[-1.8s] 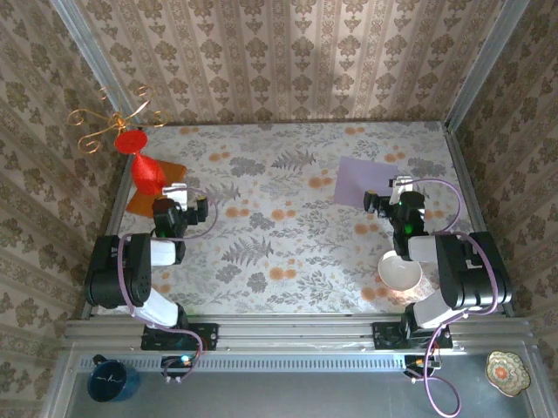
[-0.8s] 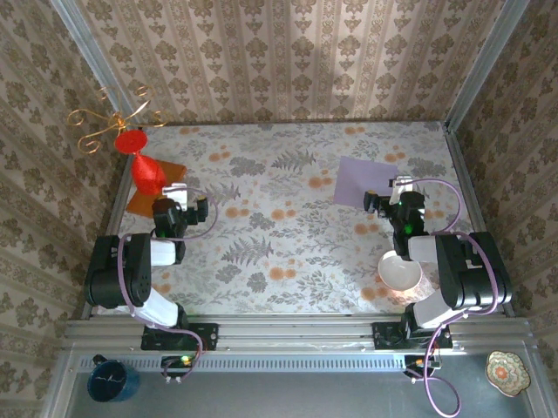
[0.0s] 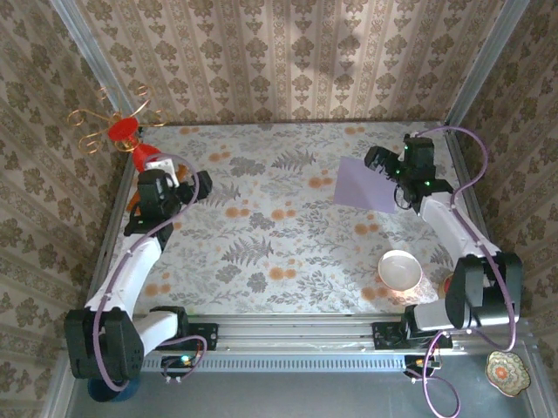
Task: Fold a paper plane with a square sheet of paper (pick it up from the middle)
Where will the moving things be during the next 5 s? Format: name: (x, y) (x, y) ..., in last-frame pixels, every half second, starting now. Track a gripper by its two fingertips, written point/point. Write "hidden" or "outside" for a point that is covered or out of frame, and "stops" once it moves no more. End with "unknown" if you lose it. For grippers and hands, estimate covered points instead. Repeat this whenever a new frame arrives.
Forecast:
purple square paper: (366, 185) (366, 185) (366, 185) (340, 203) (314, 221) (298, 233) (299, 233) (299, 232) (298, 232) (294, 231) (289, 232)
robot's left gripper: (175, 182)/(204, 175) (199, 196)/(227, 192) (224, 205)/(250, 203) (236, 205)/(261, 203) (242, 210)/(265, 206) (256, 218)/(275, 211) (271, 233)/(290, 224) (272, 232)/(292, 223) (276, 231)/(296, 222) (276, 231)/(295, 222) (277, 232)/(288, 227)
robot's right gripper: (375, 154)/(402, 167) (362, 182)/(386, 197) (349, 172)/(372, 185) (344, 181)/(367, 191) (313, 213)/(335, 221) (297, 213)/(316, 223) (311, 220)/(324, 224) (312, 224)/(324, 227) (312, 224)/(323, 227) (305, 225)/(312, 228) (297, 226)/(302, 229)

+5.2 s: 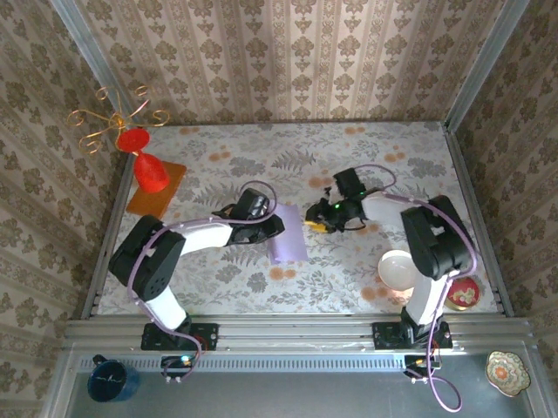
purple square paper: (287, 233) (288, 218) (289, 203) (290, 191) (289, 191) (303, 189) (309, 208) (301, 232) (296, 238) stops
robot's left gripper: (274, 231)/(282, 227) (273, 190)/(276, 187) (283, 186)/(286, 183) (281, 190)/(283, 187) (280, 190)/(283, 187) (268, 198)/(280, 188) (251, 202)/(271, 192) (257, 220)/(276, 211) (274, 241)/(292, 237) (278, 242)/(292, 239) (278, 243)/(288, 241)
robot's right gripper: (307, 221)/(314, 226) (306, 190)/(318, 200) (293, 181)/(301, 188) (298, 187)/(304, 191) (301, 190)/(304, 193) (310, 189)/(310, 190) (315, 184)/(315, 184) (294, 224)/(295, 224) (304, 233)/(304, 234) (305, 234)/(305, 234) (313, 223)/(321, 227)

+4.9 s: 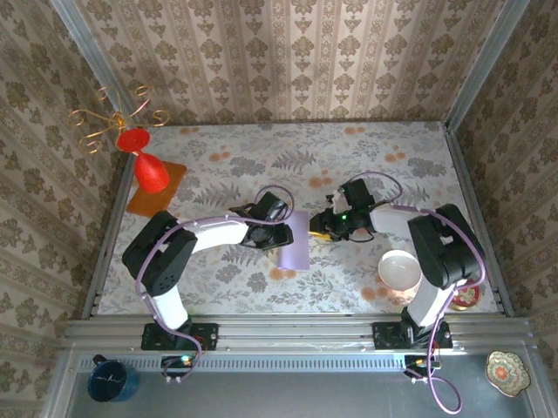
robot's left gripper: (278, 243)/(289, 240) (277, 244)/(286, 242) (277, 245)/(286, 242) (277, 245)/(287, 243) (277, 245)/(287, 243) (277, 245)/(287, 243) (277, 245)/(287, 243) (277, 245)/(287, 243) (277, 242)/(288, 239) (285, 229)/(291, 227) (294, 237)/(295, 236)
robot's right gripper: (309, 230)/(316, 233) (320, 215)/(328, 219) (320, 217)/(328, 221) (319, 216)/(327, 219) (319, 216)/(327, 219) (317, 217)/(325, 220) (307, 230)/(311, 231) (299, 243)/(302, 243) stops

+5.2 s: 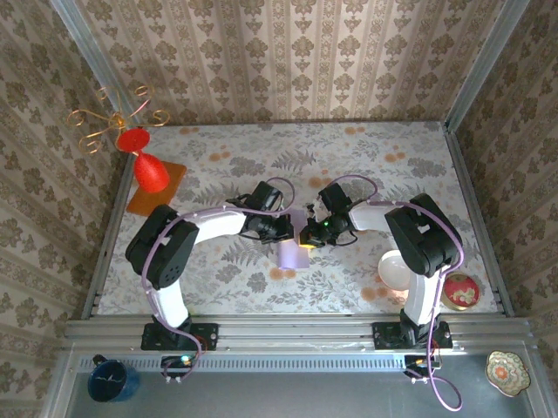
robot's left gripper: (292, 237)/(293, 237) (263, 241)/(264, 241) (291, 235)/(292, 235) (276, 234)/(276, 234) (292, 220)/(293, 220) (281, 224)/(281, 224) (286, 212)/(286, 212) (287, 219)/(287, 219) (268, 202)/(268, 202) (293, 237)/(294, 237) (284, 247)/(284, 247)

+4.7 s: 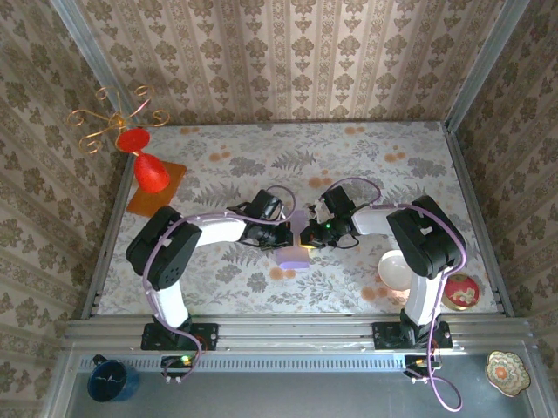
purple square paper: (291, 239) (291, 239) (291, 239) (291, 239) (291, 239) (292, 238) (295, 235) (298, 231) stops
robot's left gripper: (292, 244)/(292, 243) (268, 252)/(268, 252) (288, 249)/(289, 249) (268, 265)/(269, 265) (289, 256)/(289, 256) (265, 276)/(266, 276) (268, 236)/(274, 234) (286, 218)/(294, 214) stops
robot's right gripper: (304, 246)/(304, 246) (304, 246)/(305, 246) (304, 246)/(305, 246) (304, 246)/(305, 246) (304, 246)/(305, 246) (304, 246)/(304, 246) (306, 233)/(309, 234) (319, 233)/(328, 237) (322, 245)/(332, 251) (315, 250)/(324, 256) (311, 247)/(318, 251)

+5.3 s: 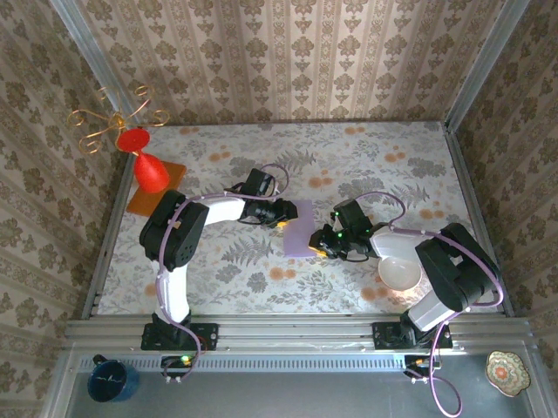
robot's left gripper: (289, 221)/(297, 218) (289, 221)/(297, 217) (282, 216)/(288, 213) stops
robot's right gripper: (310, 244)/(316, 248) (314, 245)/(314, 246) (315, 245)/(315, 245) (305, 234)/(305, 234) (298, 233)/(298, 233) (301, 231)/(301, 232) stops

